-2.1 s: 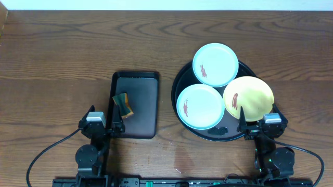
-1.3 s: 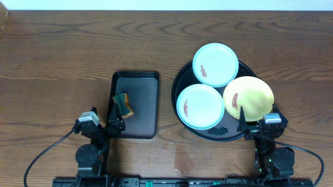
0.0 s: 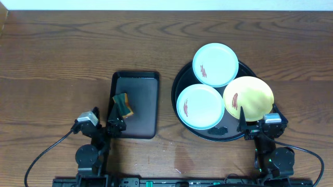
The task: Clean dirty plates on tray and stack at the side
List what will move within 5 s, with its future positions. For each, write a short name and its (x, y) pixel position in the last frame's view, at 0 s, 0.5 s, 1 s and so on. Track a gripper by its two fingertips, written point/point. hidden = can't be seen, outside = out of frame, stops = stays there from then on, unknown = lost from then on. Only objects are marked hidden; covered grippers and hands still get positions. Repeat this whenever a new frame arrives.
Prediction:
green and yellow sponge: (123, 105) (123, 105) (123, 105) (123, 105) (123, 105) (123, 105) (123, 105) (123, 105) (125, 106) (132, 106) (133, 106)
robot's left gripper: (97, 108)/(116, 104) (105, 97)/(118, 103) (95, 104)/(116, 94) (114, 107)/(133, 97) (115, 108)/(133, 101) (113, 109)/(131, 102) (115, 111)/(133, 105) (115, 111)/(132, 106) (123, 109)/(124, 109) (129, 109)/(137, 106) (122, 102)/(137, 98)

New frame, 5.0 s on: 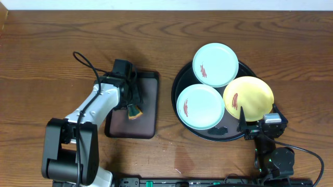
green and yellow sponge: (133, 106) (133, 106) (133, 106) (133, 106) (133, 106) (133, 106) (133, 106) (130, 96) (131, 87) (134, 86) (138, 89)
robot's left gripper: (122, 102)/(137, 98) (125, 98)/(132, 96) (122, 103)/(141, 97) (128, 115)/(143, 108) (136, 114)/(137, 114) (123, 110)/(140, 103) (130, 106)/(131, 106) (128, 93)/(129, 93) (130, 89)/(131, 89) (130, 84)/(131, 84) (136, 86)/(137, 85)

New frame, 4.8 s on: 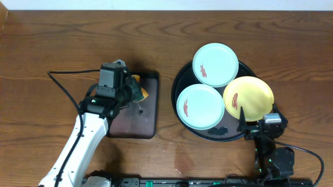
green and yellow sponge: (137, 89) (138, 90) (138, 90) (139, 90) (138, 92) (137, 94) (137, 96) (136, 95) (135, 94) (132, 95) (128, 93)
robot's left gripper: (136, 85)/(137, 85) (136, 87)/(137, 86) (136, 87)/(137, 86) (136, 87)/(137, 86) (129, 75)/(130, 75) (131, 84)/(132, 83) (131, 88)/(132, 87) (131, 74)/(132, 73) (134, 90)/(135, 89) (124, 74)/(125, 73) (126, 72)/(127, 72)

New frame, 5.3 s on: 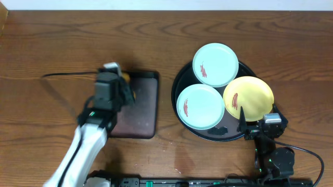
green and yellow sponge: (126, 87) (135, 82) (161, 84) (195, 95) (196, 100) (196, 102) (195, 103) (195, 104) (195, 104) (195, 104) (198, 102)
robot's left gripper: (124, 85)/(125, 85) (124, 67)/(125, 67) (175, 80)/(176, 80) (196, 95)/(197, 95) (197, 96)/(198, 96) (195, 100)/(196, 100) (195, 101)/(196, 101) (195, 101)/(196, 101) (195, 102)/(196, 102) (195, 101)/(197, 101) (198, 98)/(199, 98)
robot's right gripper: (242, 107)/(272, 105) (242, 107)/(272, 105) (242, 107)/(272, 105) (242, 107)/(272, 105) (238, 107)/(267, 103) (227, 114)/(254, 100) (232, 89)/(258, 77) (233, 82)/(238, 81) (217, 86)/(223, 84) (215, 93)/(219, 91) (216, 94)/(218, 93)

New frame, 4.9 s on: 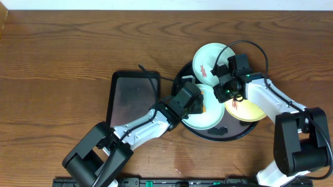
green and yellow sponge: (198, 102) (197, 102) (196, 102) (195, 103) (195, 103) (196, 103) (193, 104) (190, 103) (192, 98) (193, 99) (194, 103)
robot's left gripper: (198, 99)/(199, 98) (198, 97)/(199, 97) (191, 99)/(205, 96) (193, 99)/(202, 97) (194, 101)/(198, 100) (193, 102)/(200, 100) (193, 103)/(194, 102) (186, 105)/(187, 105) (189, 92)/(190, 92) (190, 100)/(191, 99) (180, 99)/(181, 99)

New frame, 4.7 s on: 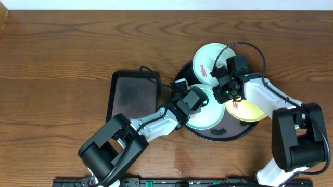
green and yellow sponge: (193, 102) (194, 103) (196, 103) (194, 105) (175, 104) (157, 102) (142, 102) (138, 104) stops
light blue plate: (201, 106) (201, 106) (201, 106) (201, 105) (202, 96) (202, 88) (204, 79) (211, 69) (224, 66) (261, 62) (280, 71)
robot's left gripper: (188, 100)/(189, 100) (184, 92)/(185, 92) (196, 104)/(197, 104) (185, 106)/(186, 106) (174, 93)/(175, 92) (141, 96)/(143, 95) (130, 100)/(131, 100) (128, 104)/(129, 103) stops
robot's right gripper: (216, 95)/(217, 94) (216, 95)/(217, 94) (216, 95)/(217, 94) (217, 95)/(217, 94) (218, 95)/(218, 95) (221, 80)/(221, 80) (220, 64)/(220, 64) (220, 54)/(220, 54) (236, 56)/(236, 56) (294, 66)/(294, 66) (299, 73)/(307, 79)

